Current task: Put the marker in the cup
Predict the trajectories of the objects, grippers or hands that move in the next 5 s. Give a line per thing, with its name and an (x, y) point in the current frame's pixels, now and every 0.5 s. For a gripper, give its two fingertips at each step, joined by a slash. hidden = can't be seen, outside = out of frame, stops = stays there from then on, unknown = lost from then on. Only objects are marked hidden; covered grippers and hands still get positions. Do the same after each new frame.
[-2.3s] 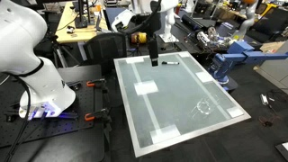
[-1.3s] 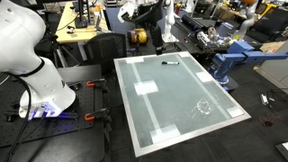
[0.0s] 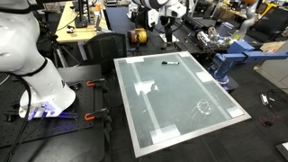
black and white marker: (171, 63) (171, 63) (171, 63) (171, 63) (171, 63) (171, 63) (170, 63) (172, 61) (177, 54) (183, 51) (194, 60)
gripper: (169, 46)/(167, 37) (169, 55)/(168, 47) (169, 61)/(167, 54) (171, 63)/(168, 55) (171, 64)/(169, 57) (171, 65)/(170, 61) (170, 64)/(170, 63) (171, 63)/(170, 62) (178, 55)/(176, 54) (184, 51)/(182, 50) (196, 61)/(194, 60)

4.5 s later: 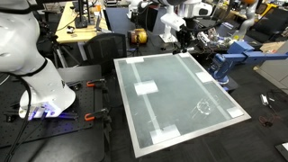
black and white marker: (184, 51) (195, 61) (199, 66) (202, 70) (204, 74) (205, 75) (208, 79) (212, 83) (217, 88) (219, 93) (217, 95)
gripper: (185, 52)/(183, 50) (196, 62)/(194, 61) (202, 68)/(201, 67) (202, 73)/(202, 72) (203, 75)/(203, 75) (204, 77)/(204, 76) (204, 81)/(206, 80) (211, 82)/(213, 81) (215, 90)/(217, 88) (221, 93)/(222, 91) (221, 95)/(222, 94)

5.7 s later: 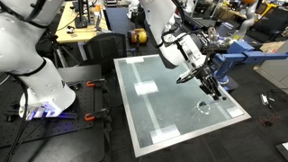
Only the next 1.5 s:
black and white marker: (214, 98) (211, 98) (208, 98) (205, 98)
gripper: (217, 99)/(219, 95) (215, 98)/(221, 90) (221, 92)/(227, 83) (222, 82)/(229, 73)

